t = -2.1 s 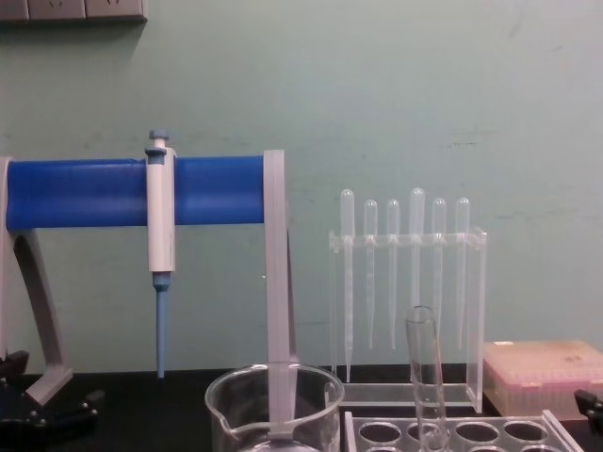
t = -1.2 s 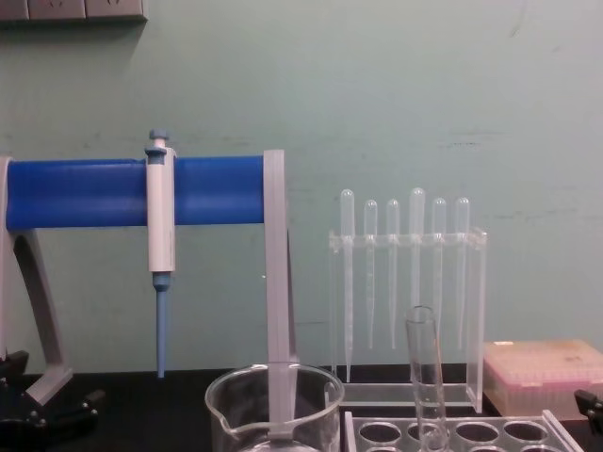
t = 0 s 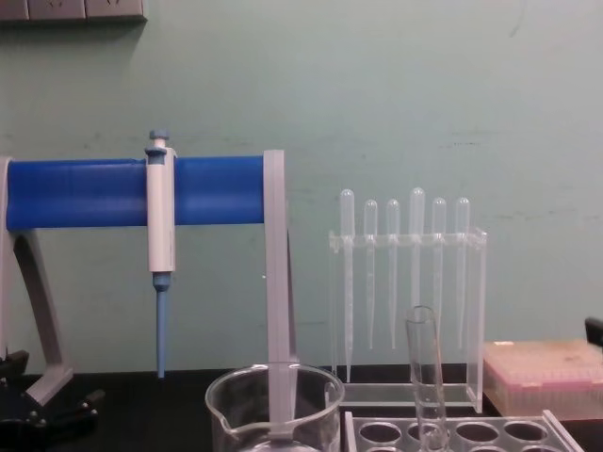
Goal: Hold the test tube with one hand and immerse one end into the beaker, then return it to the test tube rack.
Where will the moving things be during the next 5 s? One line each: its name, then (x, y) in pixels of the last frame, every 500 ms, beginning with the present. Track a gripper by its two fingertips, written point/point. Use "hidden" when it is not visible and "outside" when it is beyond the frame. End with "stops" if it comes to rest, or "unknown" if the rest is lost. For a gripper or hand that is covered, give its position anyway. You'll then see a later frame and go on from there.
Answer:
glass test tube: (432, 428) (432, 428) (432, 428) (432, 428) (432, 428) (432, 428) (432, 428) (433, 425) (436, 418) (439, 410) (440, 328)
robot's right gripper: (594, 335)/outside outside (591, 423)/outside (506, 429)/(522, 355) (437, 419)/(460, 351) (410, 405)/(437, 343) (401, 402)/(429, 341) (404, 389)/(423, 349) (415, 374)/(421, 359) (417, 371)/(424, 356) (426, 277)/(434, 268)

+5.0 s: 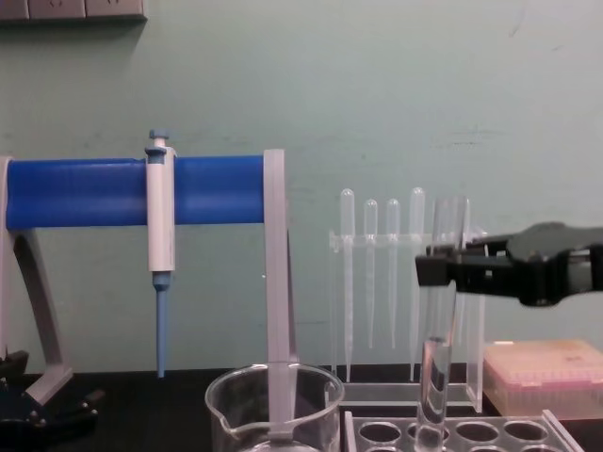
glass test tube: (440, 328) (440, 267) (441, 250) stops
robot's right gripper: (426, 277)/(434, 268) (424, 215)/(433, 208) (426, 194)/(435, 189) stops

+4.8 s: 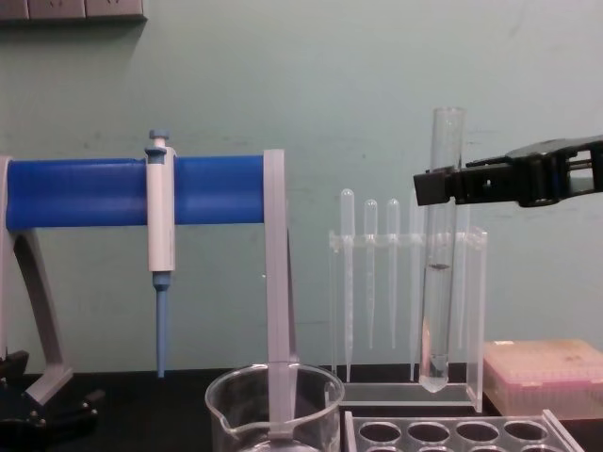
glass test tube: (441, 250) (441, 250) (441, 250) (441, 250) (441, 250) (441, 250) (441, 250) (411, 221) (338, 206) (286, 277) (274, 360)
robot's right gripper: (426, 193)/(435, 187) (426, 193)/(435, 188) (426, 193)/(435, 187) (426, 193)/(435, 187) (426, 193)/(435, 187) (426, 193)/(435, 188) (426, 193)/(435, 188) (413, 174)/(422, 169) (322, 132)/(331, 130) (270, 222)/(280, 215) (248, 305)/(259, 295)

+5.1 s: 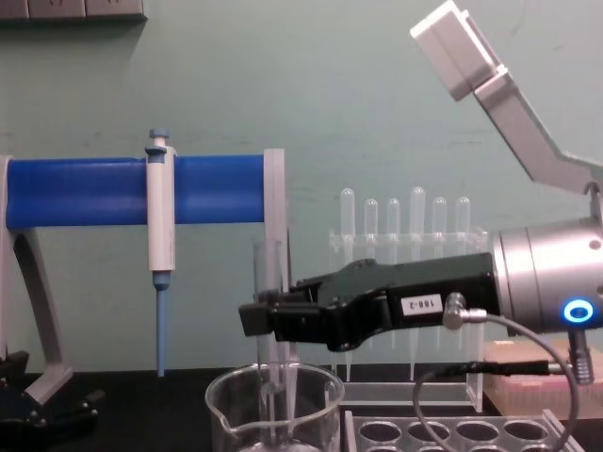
glass test tube: (273, 373) (283, 396) (284, 405) stops
robot's right gripper: (250, 316)/(260, 305) (264, 343)/(275, 330) (265, 354)/(276, 341) (265, 360)/(276, 348) stops

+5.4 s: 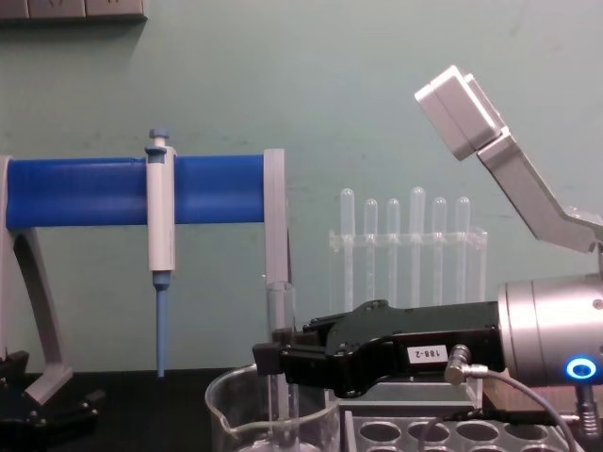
glass test tube: (284, 409) (284, 409) (284, 409) (284, 409) (284, 409) (284, 409) (284, 409) (284, 409) (284, 409) (284, 409) (284, 332)
robot's right gripper: (265, 359)/(276, 346) (265, 359)/(276, 346) (265, 359)/(276, 346) (265, 359)/(276, 346) (265, 359)/(276, 346) (265, 359)/(276, 346) (265, 359)/(276, 346) (265, 359)/(276, 346) (265, 359)/(276, 346) (265, 359)/(276, 346) (264, 294)/(275, 282)

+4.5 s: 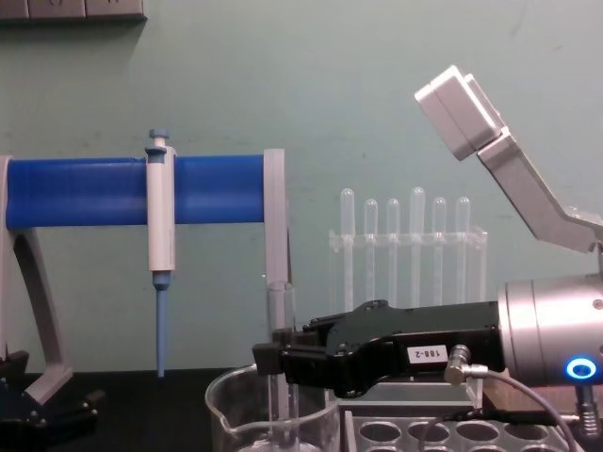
glass test tube: (284, 409) (284, 332) (326, 271) (397, 221) (464, 254) (460, 305) (451, 330) (444, 371) (441, 393) (442, 401) (442, 406)
robot's right gripper: (265, 359)/(276, 346) (264, 294)/(275, 282) (283, 188)/(294, 181) (358, 117)/(368, 113) (458, 200)/(468, 193) (447, 251)/(457, 243) (437, 278)/(447, 270) (427, 322)/(437, 312) (423, 349)/(433, 338) (425, 357)/(436, 346) (425, 357)/(436, 347)

